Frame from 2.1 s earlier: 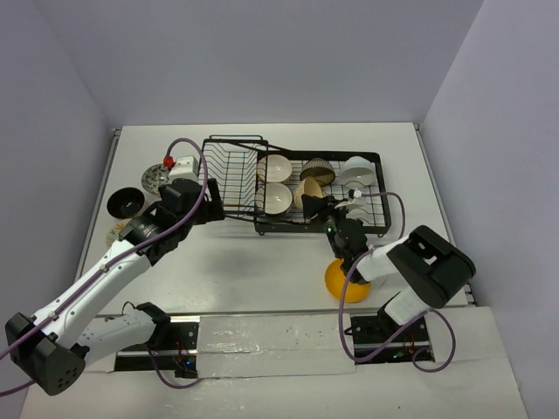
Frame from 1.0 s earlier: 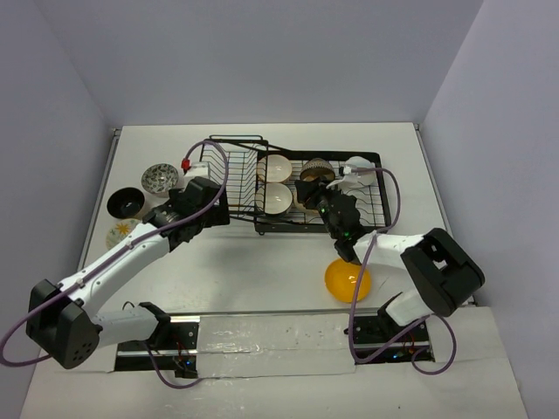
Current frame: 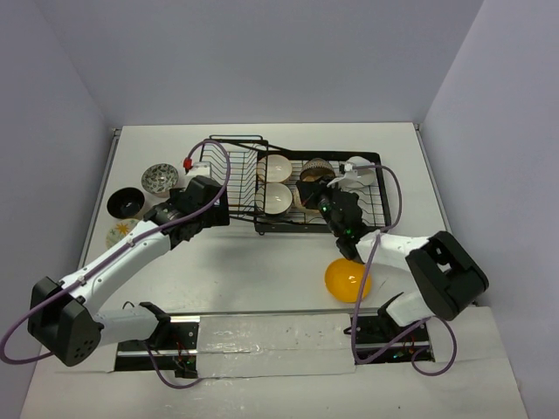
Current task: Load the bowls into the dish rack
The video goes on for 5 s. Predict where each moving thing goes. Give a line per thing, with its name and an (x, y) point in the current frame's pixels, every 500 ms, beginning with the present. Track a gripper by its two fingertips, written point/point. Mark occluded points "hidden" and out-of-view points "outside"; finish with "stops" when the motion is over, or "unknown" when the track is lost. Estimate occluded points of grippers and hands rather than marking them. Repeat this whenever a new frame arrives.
tan patterned bowl: (307, 196) (308, 196) (308, 196) (316, 196) (325, 195) (315, 194) (313, 191) (308, 185) (309, 187) (303, 181) (304, 165)
robot's left gripper: (192, 215)/(222, 213) (192, 215)/(223, 213) (192, 215)/(223, 213) (192, 215)/(223, 212) (194, 215)/(224, 213) (195, 214)/(225, 212) (196, 213)/(226, 212) (196, 215)/(227, 213) (195, 214)/(225, 212) (188, 210)/(219, 206) (180, 208)/(211, 202)
robot's right gripper: (299, 181)/(300, 181) (307, 184)/(314, 186) (299, 187)/(301, 188) (315, 194)/(315, 195) (320, 192)/(321, 193) (310, 188)/(311, 188) (304, 180)/(305, 181) (304, 177)/(305, 177) (306, 179)/(307, 179) (302, 173)/(302, 173) (304, 159)/(304, 159)

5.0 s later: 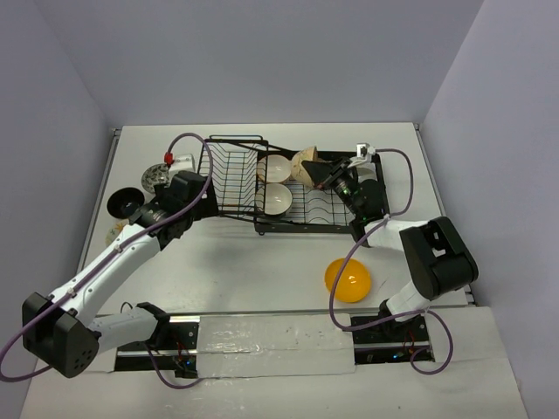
tan patterned bowl: (305, 166) (294, 152) (255, 142) (231, 143) (227, 149) (227, 153) (232, 153) (232, 149) (232, 153) (232, 154) (236, 150)
robot's left gripper: (180, 208)/(211, 203) (176, 205)/(207, 199) stops
robot's right gripper: (304, 160)/(305, 161) (294, 148)/(294, 148) (261, 139)/(262, 139) (221, 135)/(222, 136) (222, 148)/(223, 148) (220, 148)/(221, 148) (225, 147)/(225, 147) (226, 143)/(226, 143) (224, 148)/(225, 148) (224, 148)/(224, 148) (230, 146)/(230, 146)

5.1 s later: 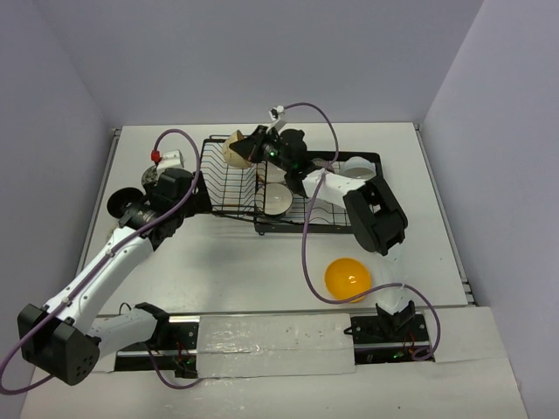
tan patterned bowl: (237, 149) (243, 137) (243, 151) (244, 157) (232, 169) (235, 157) (236, 157) (235, 157) (234, 158) (234, 157) (252, 158)
robot's right gripper: (232, 144)/(232, 144) (241, 130)/(242, 131) (245, 146)/(245, 146) (255, 149)/(257, 150) (262, 146)/(265, 148) (255, 140)/(262, 141) (240, 146)/(250, 140) (226, 172)/(235, 162) (230, 178)/(236, 171) (226, 165)/(226, 165) (240, 163)/(240, 163)

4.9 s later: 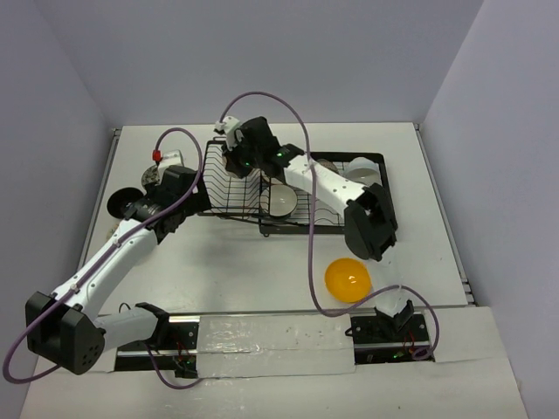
tan patterned bowl: (238, 158) (290, 159) (310, 191) (318, 192) (326, 192) (326, 192) (322, 192) stops
robot's left gripper: (173, 207)/(203, 199) (178, 207)/(208, 199) (192, 209)/(222, 205) (196, 210)/(227, 207) (195, 210)/(225, 206) (193, 209)/(224, 206) (193, 209)/(224, 206) (192, 208)/(223, 205) (197, 206)/(214, 202) (202, 204)/(212, 202) (195, 205)/(205, 202)
robot's right gripper: (229, 167)/(229, 167) (282, 157)/(282, 157) (307, 187)/(307, 187) (303, 185)/(303, 185) (317, 184)/(317, 184) (326, 187)/(329, 189) (320, 177)/(326, 181) (320, 100)/(334, 102) (313, 166)/(327, 163) (332, 183)/(345, 180) (336, 194)/(346, 193)

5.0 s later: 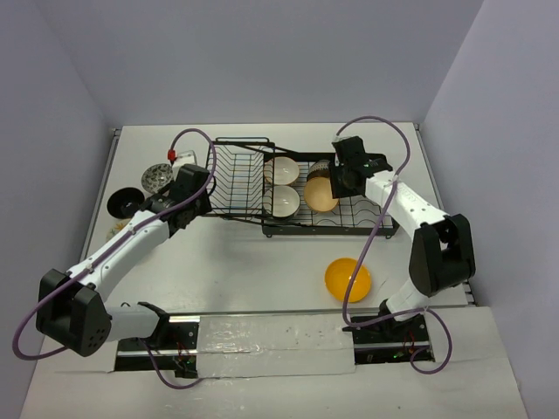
tan patterned bowl: (321, 194) (320, 194) (320, 195) (334, 200) (338, 193) (332, 186) stops
robot's right gripper: (336, 194)/(346, 193) (334, 200)/(341, 199) (336, 197)/(337, 197) (354, 205)/(355, 205) (358, 194)/(360, 194) (349, 187)/(350, 187) (345, 186)/(346, 186) (345, 185)/(347, 185) (342, 179)/(343, 179) (341, 178)/(342, 178) (346, 177)/(347, 176)

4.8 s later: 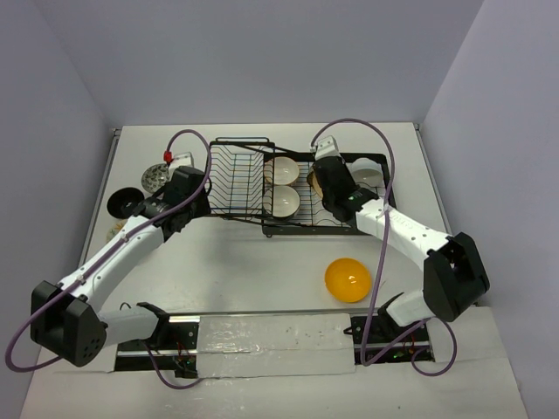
tan patterned bowl: (328, 183) (332, 188) (334, 189) (331, 189) (327, 189) (326, 190) (327, 194) (328, 196) stops
robot's right gripper: (346, 177)/(347, 176) (344, 182)/(344, 181) (344, 184)/(344, 183) (337, 184)/(338, 183) (332, 185)/(332, 184) (334, 185)/(335, 185) (336, 193)/(337, 192) (337, 198)/(337, 197) (337, 206)/(339, 205) (334, 211)/(336, 210) (329, 209)/(332, 207)

